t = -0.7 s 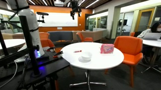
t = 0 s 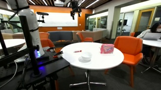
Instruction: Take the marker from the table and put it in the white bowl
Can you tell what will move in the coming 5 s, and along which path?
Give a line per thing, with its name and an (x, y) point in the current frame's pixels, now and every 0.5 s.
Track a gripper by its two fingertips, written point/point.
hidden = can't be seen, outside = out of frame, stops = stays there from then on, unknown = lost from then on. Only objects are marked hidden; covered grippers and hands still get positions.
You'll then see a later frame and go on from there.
red and white marker: (78, 51) (78, 51) (78, 51) (78, 51) (78, 52) (78, 52) (79, 52) (78, 50) (79, 49) (83, 49) (87, 49)
gripper: (79, 17)/(74, 20) (81, 26)/(77, 26) (81, 39)/(79, 37) (81, 47)/(79, 44) (80, 52)/(78, 50) (80, 53)/(78, 51) (80, 53)/(79, 52) (80, 52)/(79, 52) (79, 48)/(79, 48) (86, 45)/(86, 44) (92, 47)/(92, 46)

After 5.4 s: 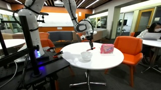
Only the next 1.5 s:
red and white marker: (91, 49) (90, 51) (90, 54) (90, 55)
gripper: (92, 50)/(92, 49) (91, 52)/(91, 51) (90, 54)/(90, 53) (90, 50)/(88, 48)

